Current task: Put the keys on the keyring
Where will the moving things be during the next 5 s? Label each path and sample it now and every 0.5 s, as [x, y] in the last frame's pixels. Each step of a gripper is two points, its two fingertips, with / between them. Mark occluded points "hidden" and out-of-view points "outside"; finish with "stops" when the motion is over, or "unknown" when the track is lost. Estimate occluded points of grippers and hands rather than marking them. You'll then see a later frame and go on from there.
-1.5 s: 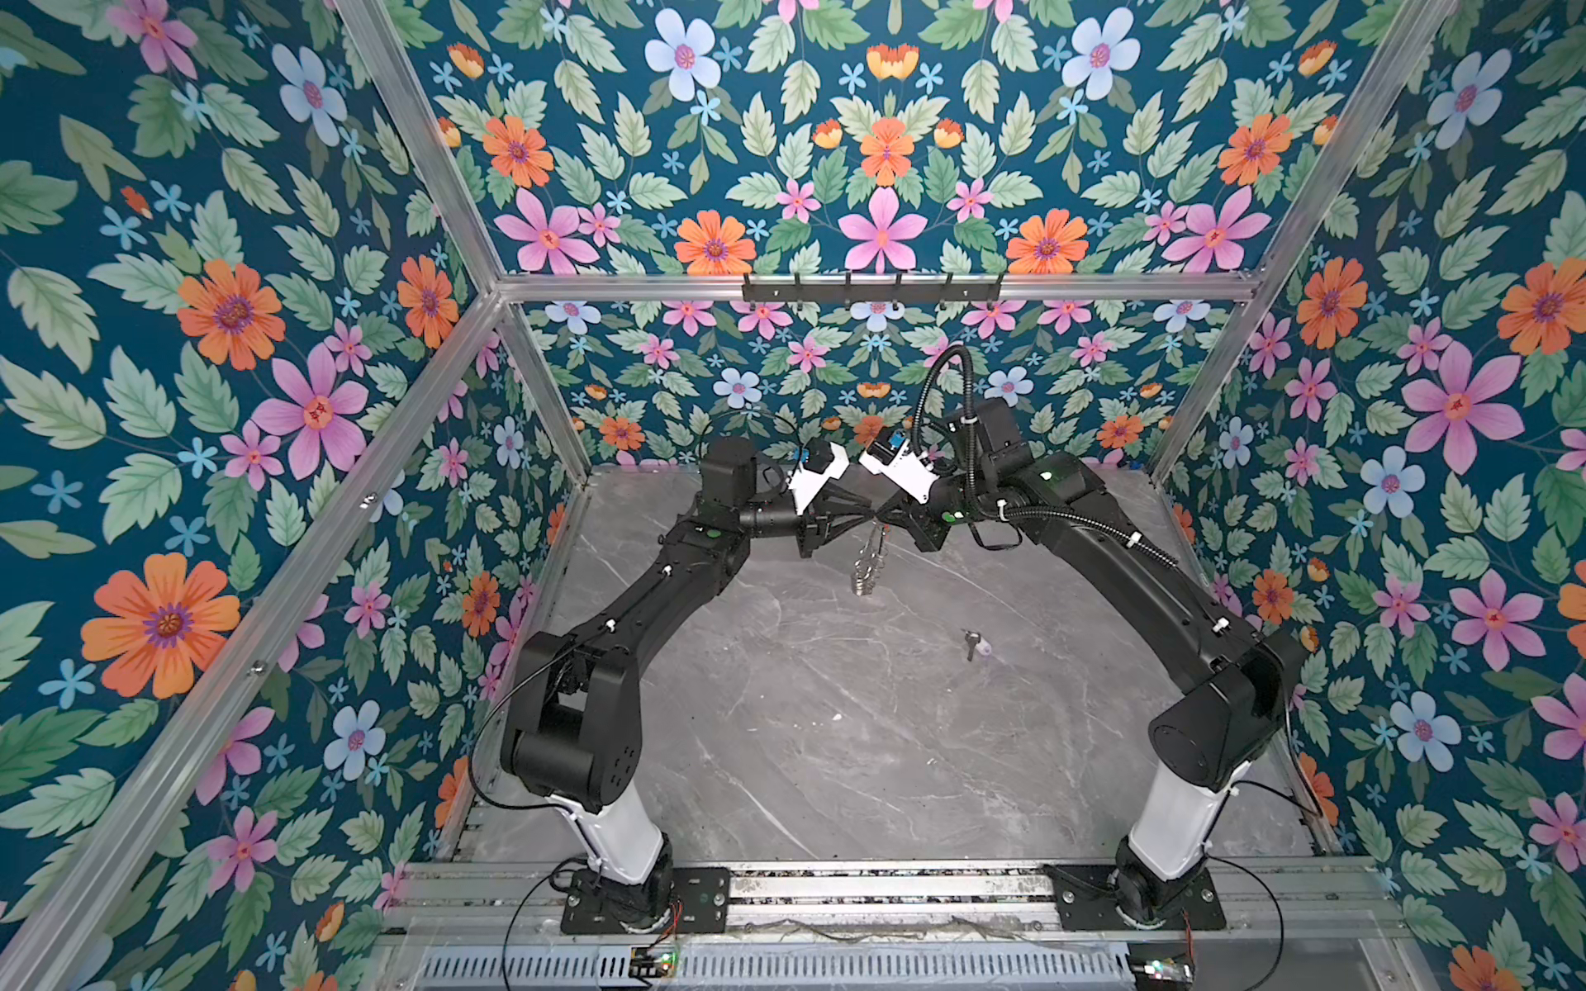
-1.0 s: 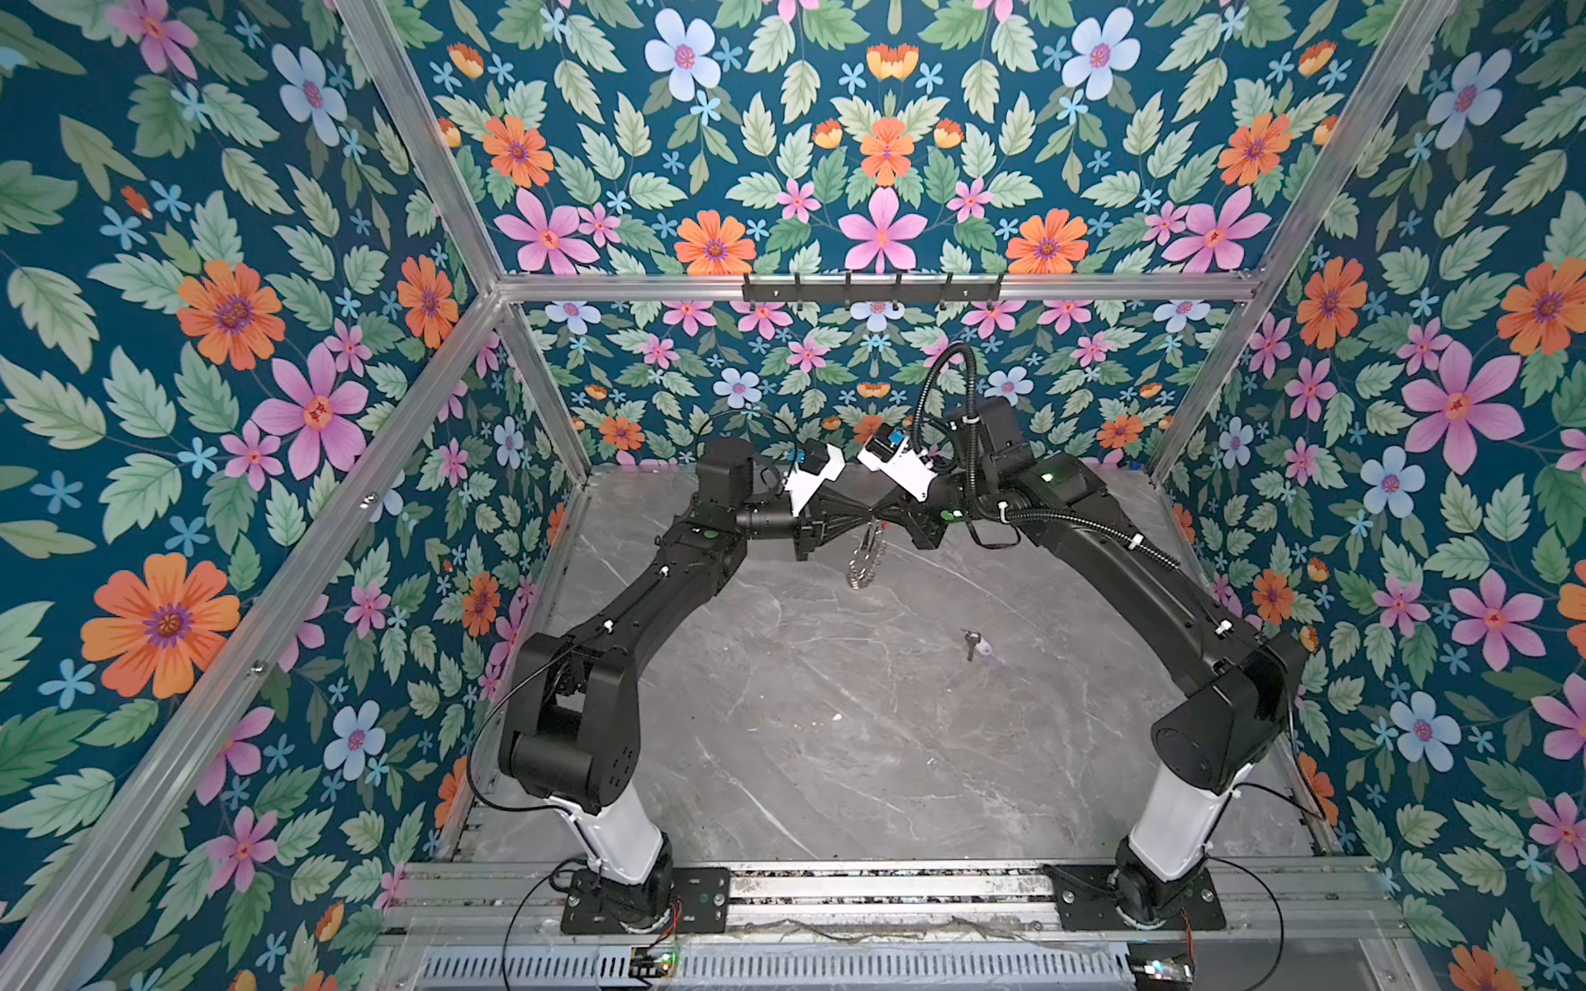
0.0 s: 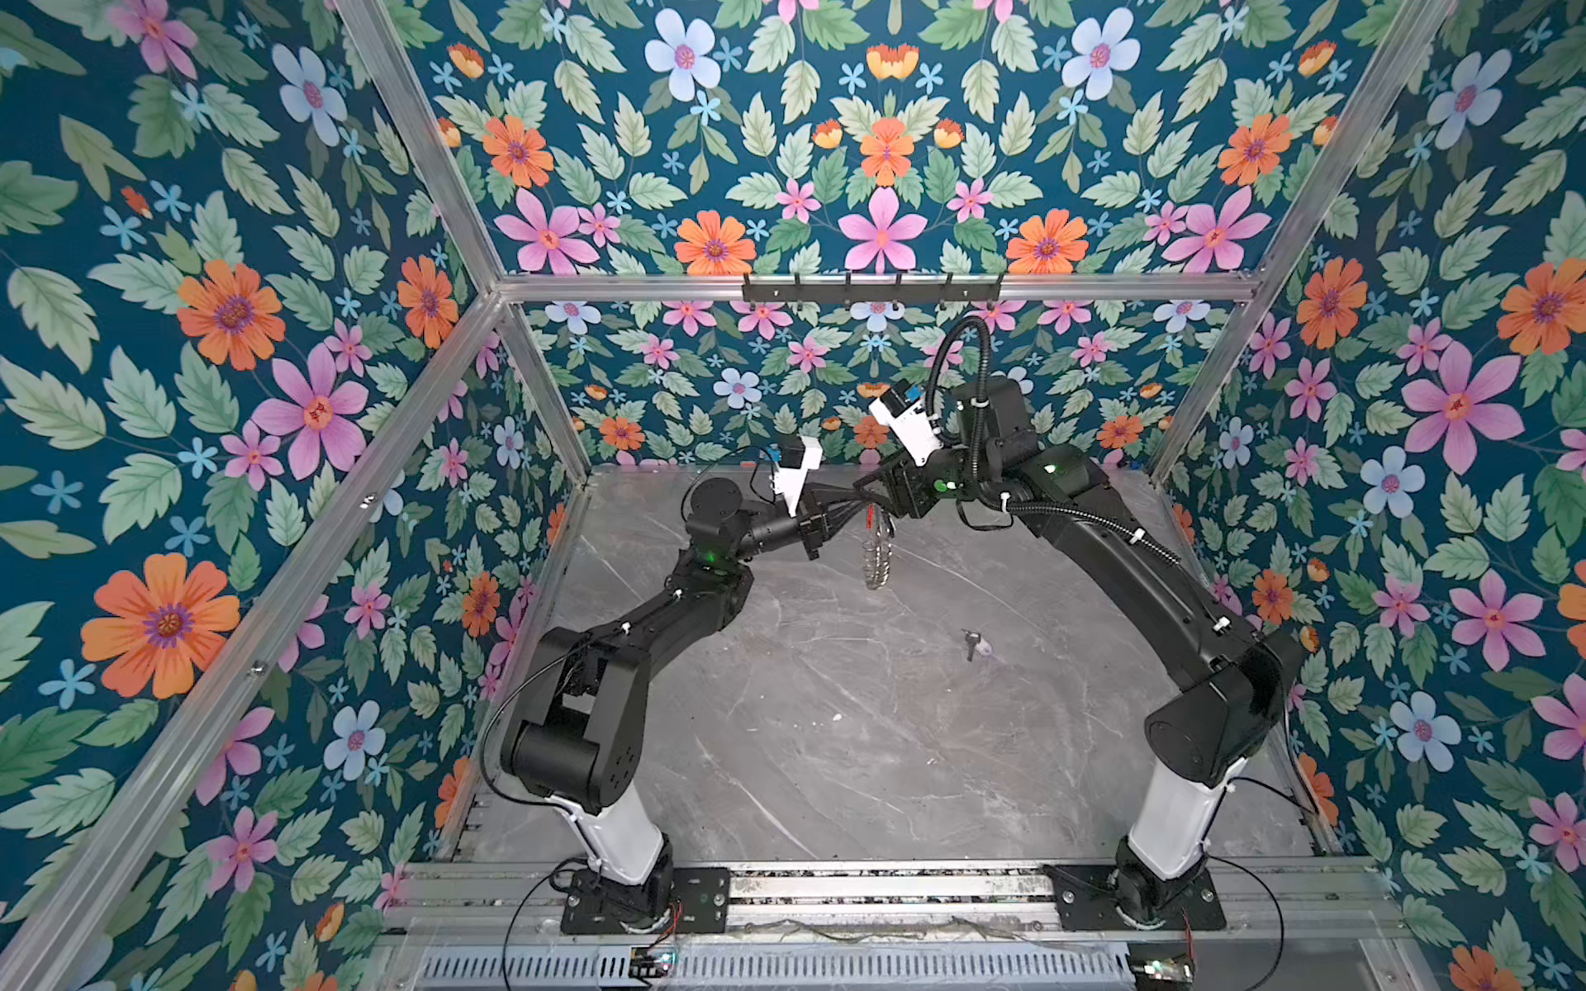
metal keyring plate with red handle: [877, 543] [875, 525] [874, 507] [873, 492] [860, 483] [862, 483] [854, 479] [860, 480] [866, 482] [868, 491] [835, 541]
robot's left gripper: [870, 496]/[870, 496] [858, 454]/[858, 454] [858, 442]/[858, 442] [859, 436]/[859, 436] [860, 432]/[860, 432] [861, 432]/[861, 432] [864, 435]/[864, 435] [865, 435]/[865, 435] [865, 438]/[865, 438] [864, 440]/[864, 440] [823, 509]/[823, 509]
robot's right gripper: [859, 487]/[882, 467] [896, 439]/[905, 441] [884, 431]/[886, 432] [880, 432]/[881, 432] [875, 436]/[875, 436] [867, 446]/[868, 447] [887, 450]/[892, 449] [866, 460]/[870, 457] [885, 465]/[885, 465] [889, 469]/[900, 464] [925, 493]/[942, 491]

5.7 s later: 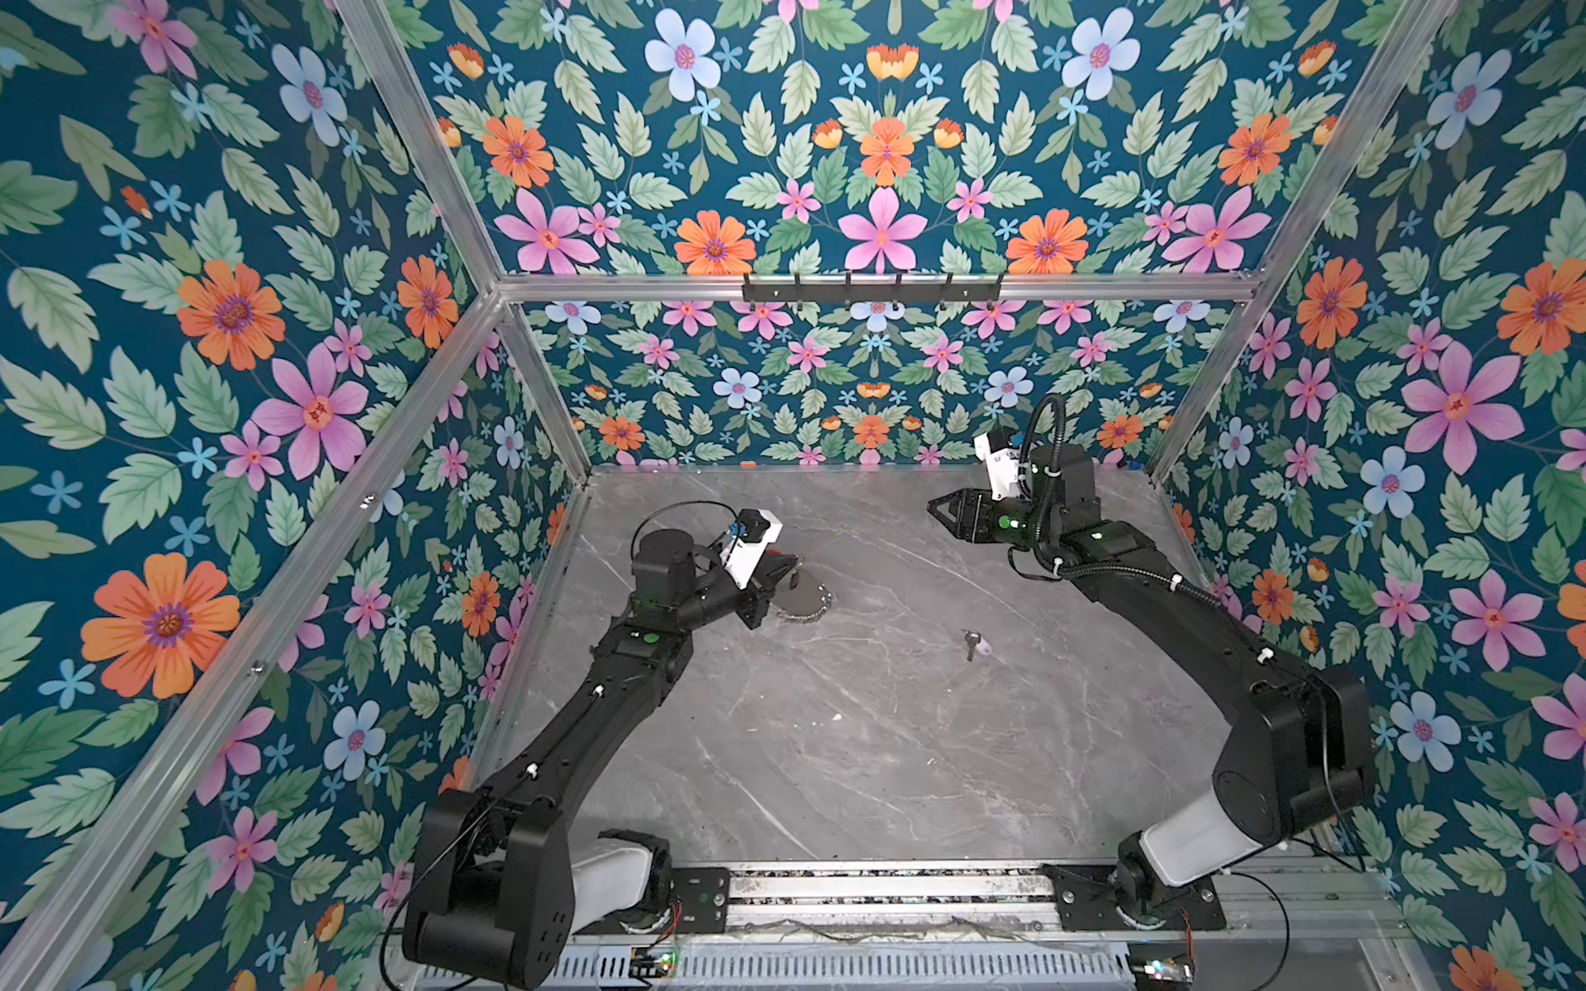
metal keyring plate with red handle: [798, 592] [787, 623] [798, 613] [827, 599] [838, 605] [844, 608] [839, 618] [835, 632] stops
robot's left gripper: [797, 561]/[797, 561] [783, 595]/[783, 595] [812, 571]/[812, 571] [873, 572]/[873, 572] [852, 553]/[870, 569] [833, 586]/[851, 600] [823, 618]/[844, 627] [844, 574]/[862, 582] [861, 596]/[870, 598] [870, 613]/[882, 615] [872, 614]/[884, 615]
robot's right gripper: [930, 506]/[948, 507] [925, 508]/[942, 510] [923, 513]/[941, 514] [951, 531]/[969, 534] [967, 573]/[989, 577] [986, 608]/[1009, 613] [980, 623]/[1001, 628] [979, 613]/[999, 619] [1014, 607]/[1040, 619] stops

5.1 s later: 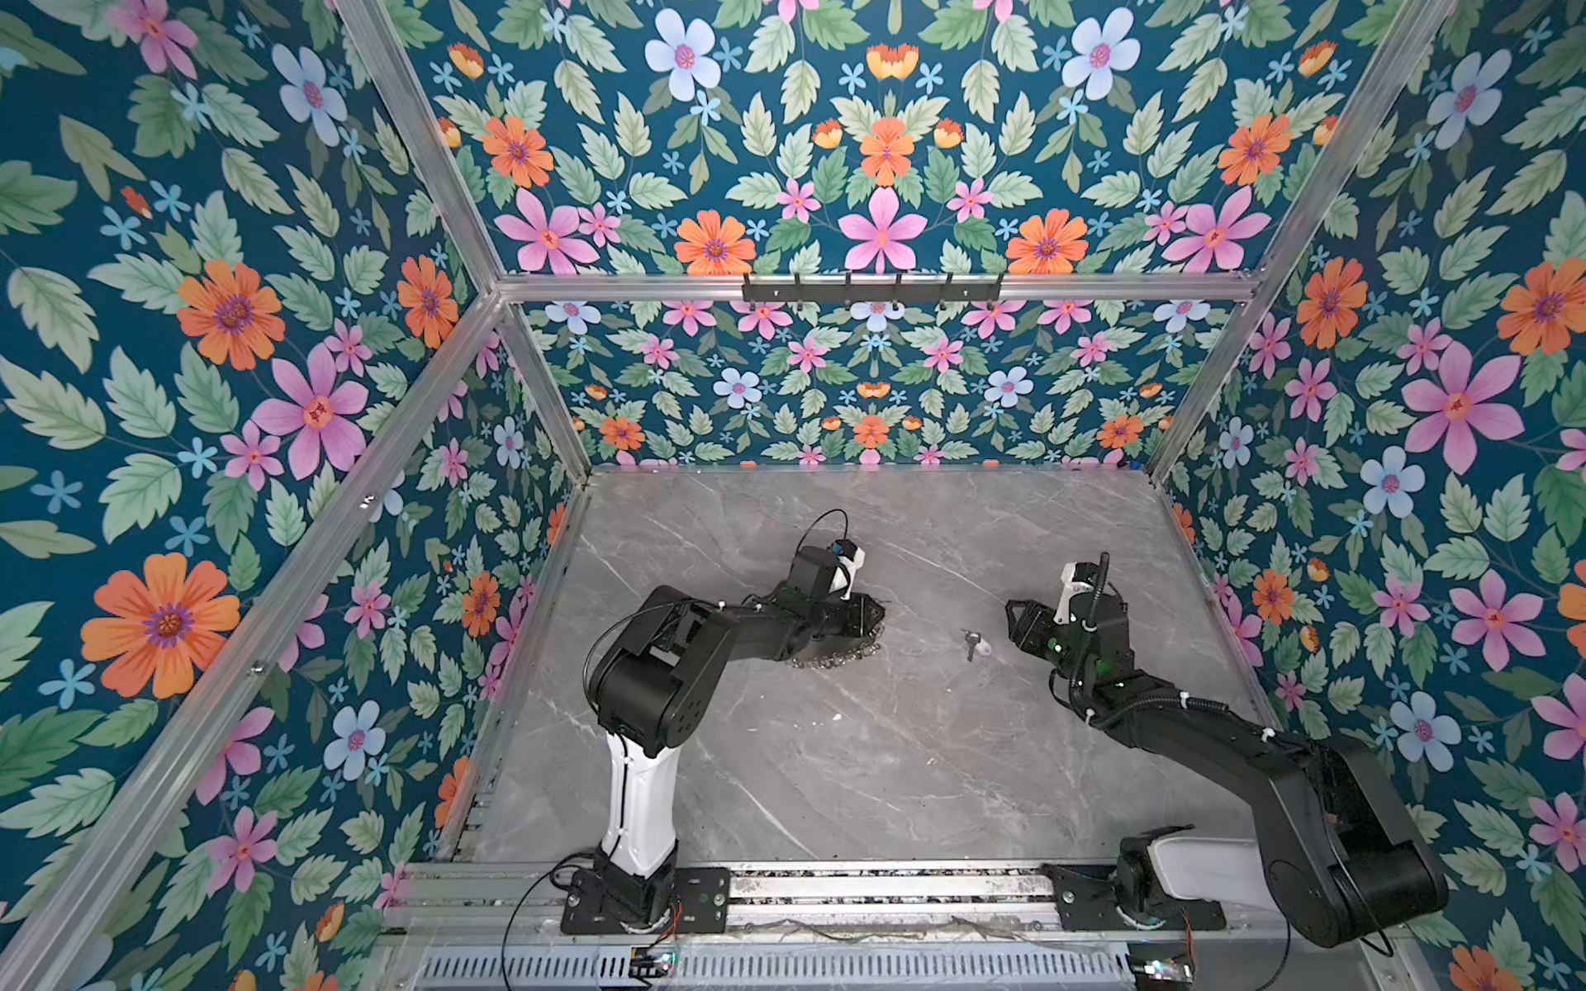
metal keyring plate with red handle: [835, 632] [835, 632] [838, 633] [858, 619] [888, 587] [919, 541] [927, 524] [919, 526] [911, 527] [905, 524] [896, 532]
robot's left gripper: [872, 613]/[884, 615] [875, 614]/[883, 614] [883, 617]/[885, 617] [884, 603]/[884, 603] [912, 529]/[912, 529] [926, 487]/[926, 487] [899, 468]/[899, 468] stops
robot's right gripper: [1008, 606]/[1034, 617] [1007, 606]/[1032, 617] [1006, 606]/[1032, 616] [1007, 605]/[1033, 615] [1008, 540]/[1034, 552] [974, 469]/[989, 474] [954, 468]/[959, 469] [913, 477]/[916, 476] stops

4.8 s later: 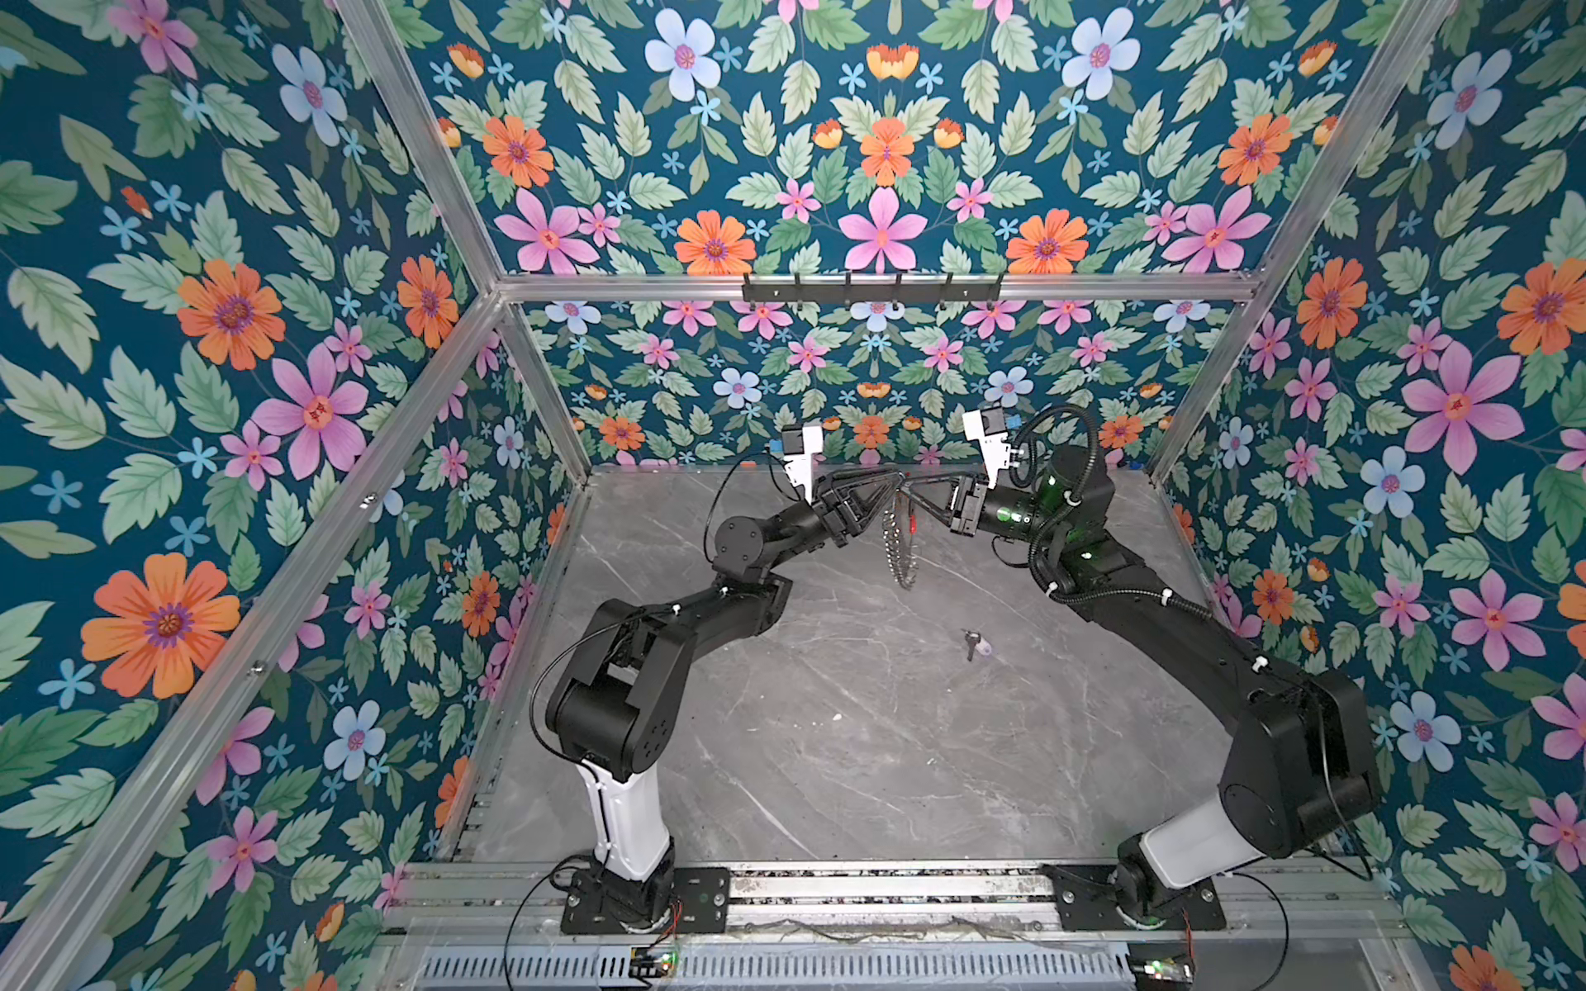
metal keyring plate with red handle: [902, 533] [885, 530] [884, 528] [883, 526] [888, 535] [901, 561] [885, 591] [889, 605] [884, 606] [855, 605] [862, 606]
robot's left gripper: [895, 469]/[897, 475] [880, 472]/[881, 474] [888, 468]/[890, 472] [894, 470]/[895, 472] [897, 481]/[897, 481] [909, 509]/[909, 509] [892, 546]/[892, 546] [888, 565]/[888, 565] stops
robot's right gripper: [903, 483]/[903, 483] [911, 474]/[911, 474] [909, 470]/[909, 470] [904, 475]/[904, 475] [908, 484]/[909, 484] [931, 509]/[944, 505] [915, 535]/[927, 530] [890, 563]/[894, 560] [884, 567]/[886, 565] stops

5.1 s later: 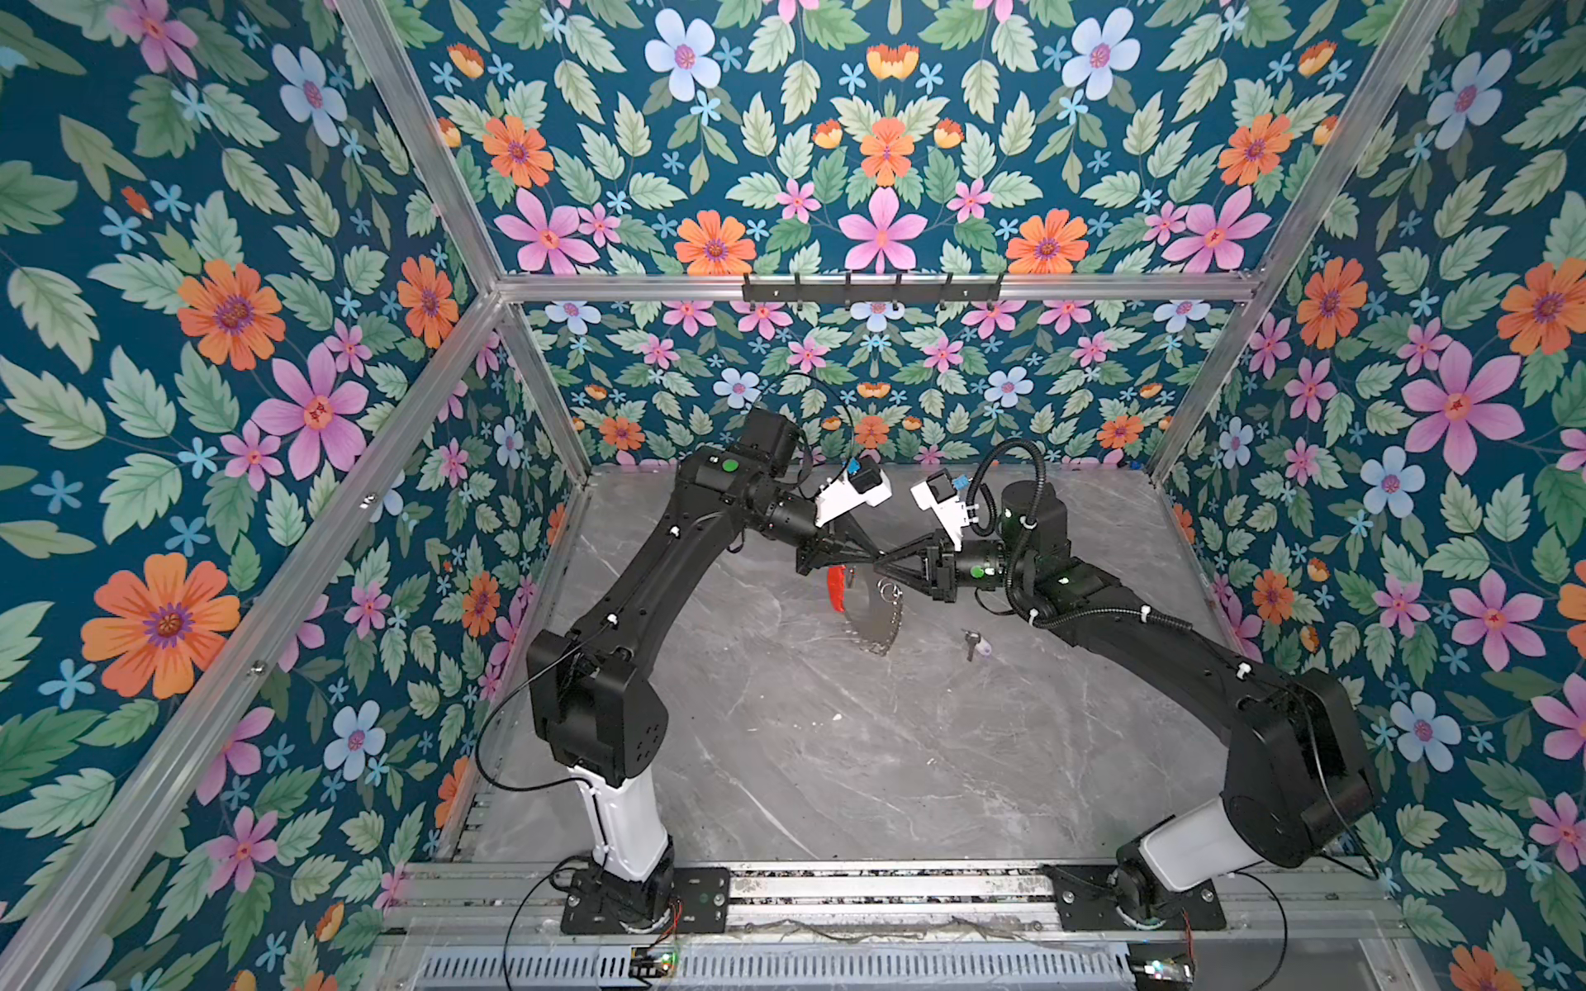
metal keyring plate with red handle: [865, 607] [875, 613] [861, 607] [873, 611] [883, 604] [887, 611] [875, 604] [864, 574] [861, 558] [859, 544] [858, 533]
robot's left gripper: [884, 559]/[884, 559] [883, 563]/[883, 563] [881, 564]/[881, 564] [881, 565]/[881, 565] [885, 560]/[885, 560] [886, 561]/[886, 561] [884, 560]/[884, 560] [855, 530]/[861, 545] [833, 464]/[845, 475] [852, 462]/[858, 468] [874, 469]/[874, 469]
robot's right gripper: [876, 564]/[877, 561] [881, 560]/[884, 554] [880, 561]/[881, 559] [878, 561]/[881, 557] [877, 564]/[879, 560] [882, 562]/[886, 555] [883, 562]/[883, 562] [882, 541]/[882, 541] [877, 493]/[877, 493] stops

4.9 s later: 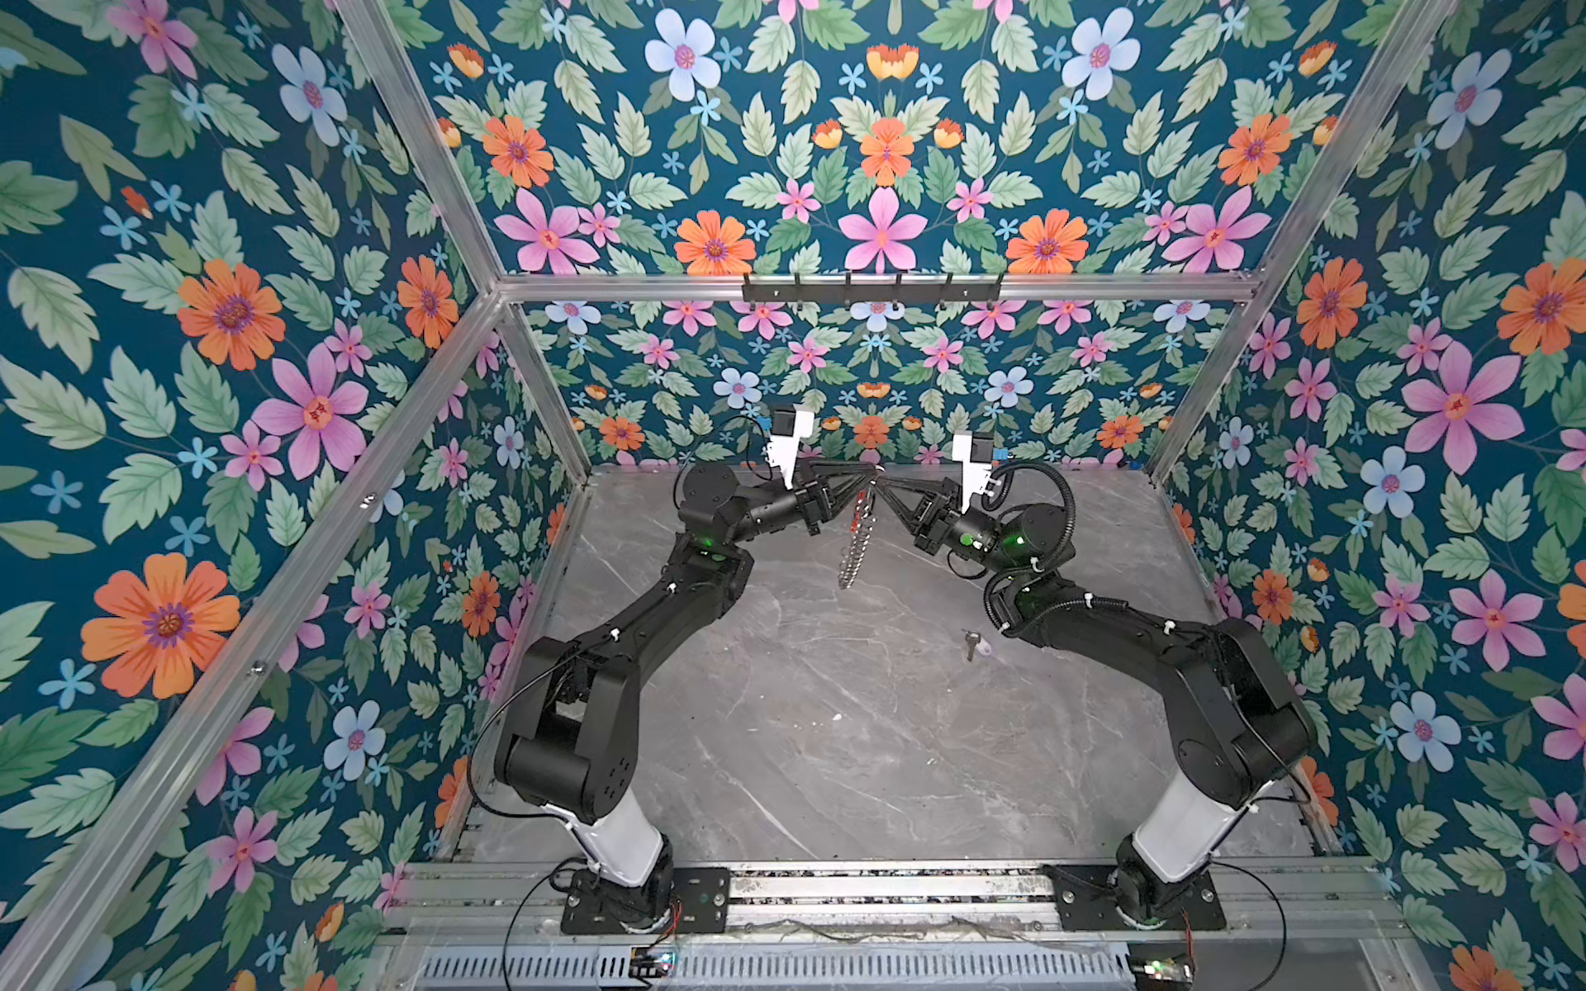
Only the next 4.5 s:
metal keyring plate with red handle: [857, 533] [865, 538] [862, 561] [864, 582] [879, 595] [880, 593] [876, 588] [864, 561] stops
robot's left gripper: [873, 468]/[874, 471] [879, 474]/[879, 474] [876, 504]/[876, 504] [882, 537]/[882, 537] [887, 538]/[887, 538] [886, 539]/[886, 539] [846, 520]/[851, 528] [860, 509]/[864, 518] [870, 508]/[873, 516] [873, 509]/[873, 509]
robot's right gripper: [878, 481]/[878, 481] [880, 486]/[882, 483] [908, 525]/[916, 517] [889, 545]/[894, 536] [881, 545]/[885, 537] [879, 545]/[879, 544] [883, 526]/[883, 526] [881, 509]/[881, 509] stops

